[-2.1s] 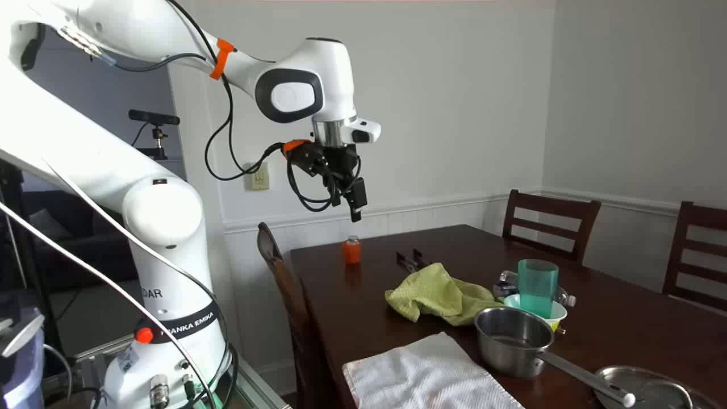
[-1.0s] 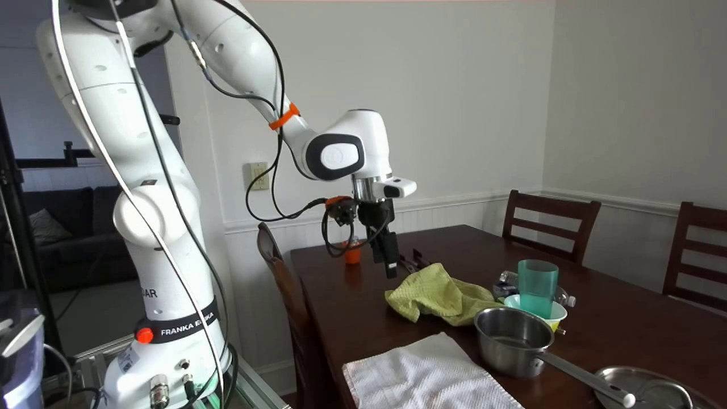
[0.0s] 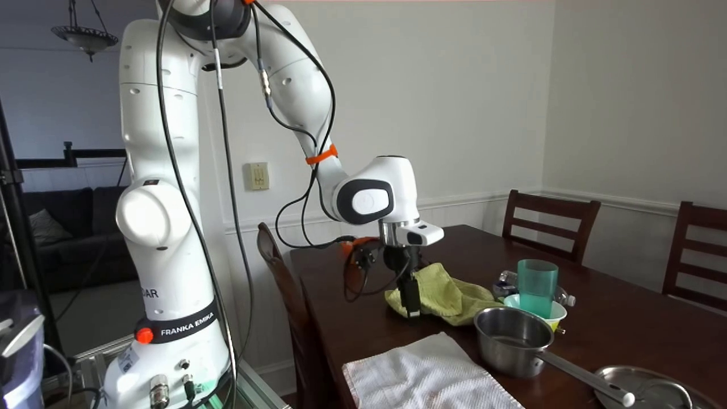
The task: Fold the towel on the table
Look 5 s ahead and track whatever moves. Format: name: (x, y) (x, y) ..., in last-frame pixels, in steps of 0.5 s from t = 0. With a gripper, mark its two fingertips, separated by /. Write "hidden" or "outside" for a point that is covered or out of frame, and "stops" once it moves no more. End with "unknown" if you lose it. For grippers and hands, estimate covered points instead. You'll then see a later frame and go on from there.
white towel: (427, 379) (427, 379) (427, 379) (427, 379) (427, 379) (429, 379) (428, 379) (428, 387) (425, 393) (421, 396) (417, 399)
gripper: (415, 324)/(407, 306) (429, 344)/(425, 325) (438, 344)/(437, 325) (441, 348)/(441, 333) (445, 347)/(445, 342) (449, 349)/(449, 348) (443, 349)/(443, 347) (437, 377)/(437, 375) (425, 402)/(425, 400) outside outside

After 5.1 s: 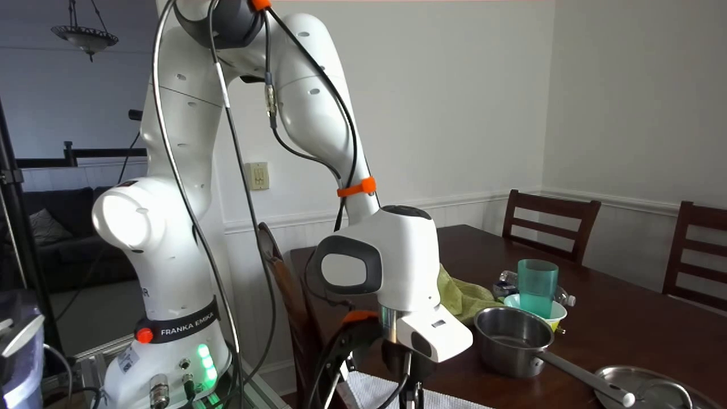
white towel: (416, 400) (411, 403) (408, 405) (406, 405) (405, 406) (402, 406) (402, 406) (421, 400) (426, 397) (431, 394) (432, 393)
gripper: outside outside outside outside outside outside outside outside/(422, 408) (426, 396)/(426, 394) (429, 401)/(431, 384) (437, 399)/(440, 365)

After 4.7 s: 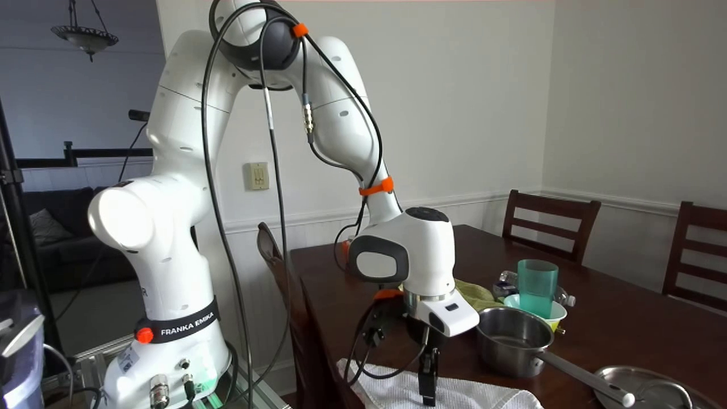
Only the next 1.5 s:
gripper: (430, 403)/(432, 380) (443, 392)/(445, 358) (451, 365)/(454, 335) (447, 324)/(451, 301)

